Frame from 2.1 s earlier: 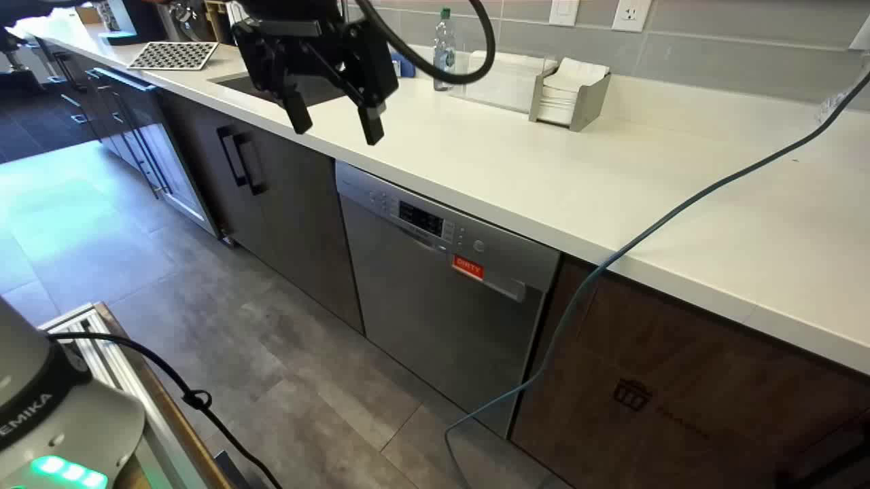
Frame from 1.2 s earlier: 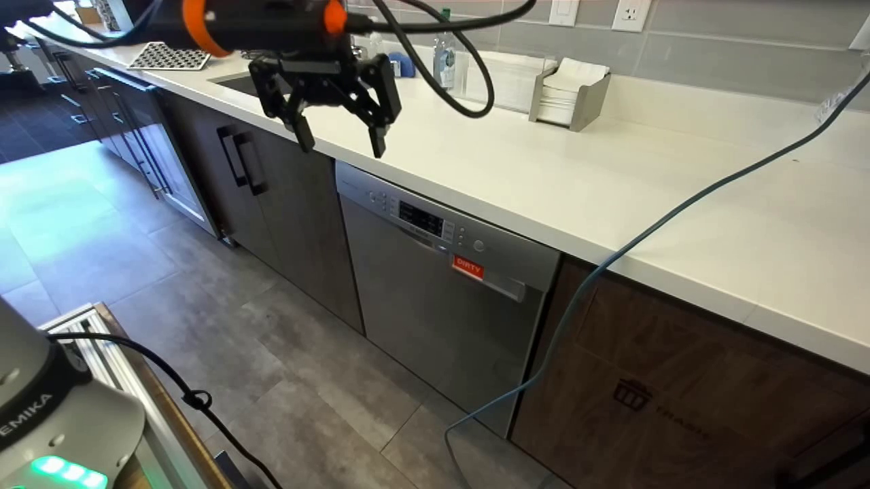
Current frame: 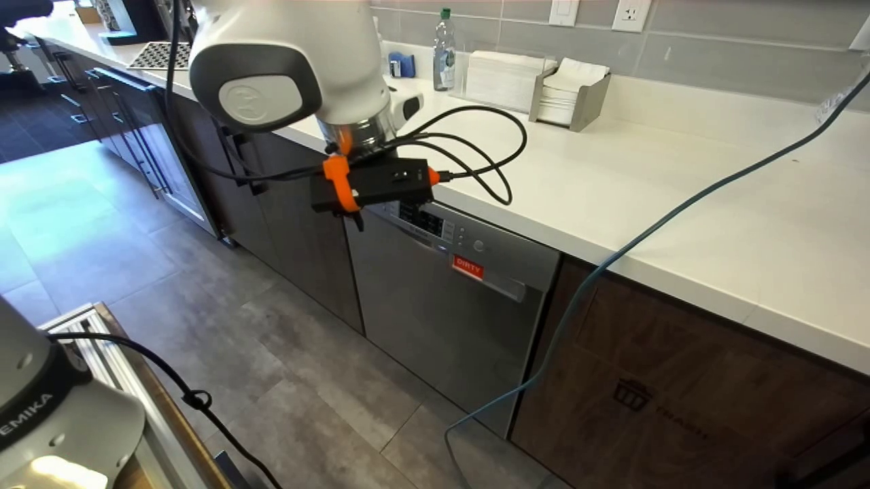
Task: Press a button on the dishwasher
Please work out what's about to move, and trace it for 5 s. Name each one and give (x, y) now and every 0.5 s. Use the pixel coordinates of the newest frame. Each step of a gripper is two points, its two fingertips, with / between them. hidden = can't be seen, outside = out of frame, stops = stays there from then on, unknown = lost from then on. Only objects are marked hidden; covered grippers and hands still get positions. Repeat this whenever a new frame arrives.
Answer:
gripper: (418, 218)/(366, 227) (420, 216)/(368, 224) (419, 212)/(368, 217) (429, 239)/(381, 237) (440, 257)/(411, 253) (442, 256)/(437, 255) (445, 255)/(445, 255) (451, 246)/(450, 246) stops

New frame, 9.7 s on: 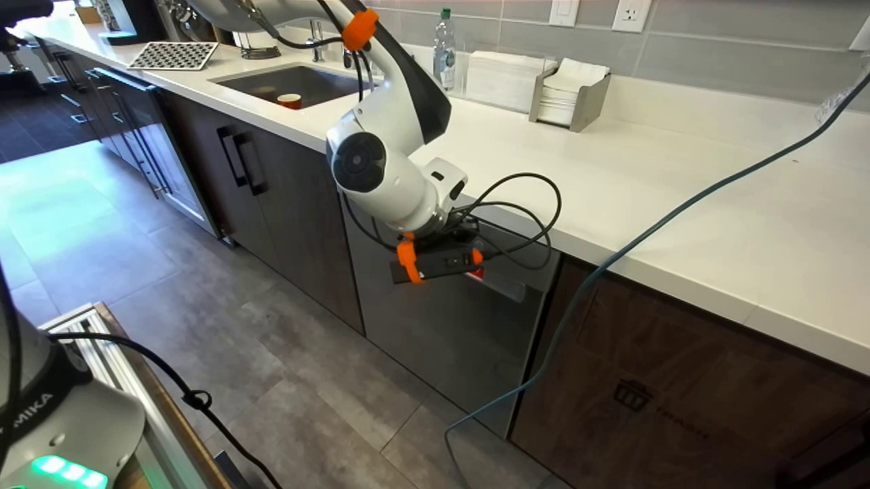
gripper: (461, 246)/(460, 246) (460, 246)/(460, 246) (460, 247)/(460, 247) (460, 247)/(460, 247) (460, 247)/(460, 247) (460, 248)/(460, 248) (460, 248)/(460, 248) (460, 248)/(460, 248) (460, 248)/(459, 248) (461, 246)/(453, 248) (451, 248)/(418, 258)

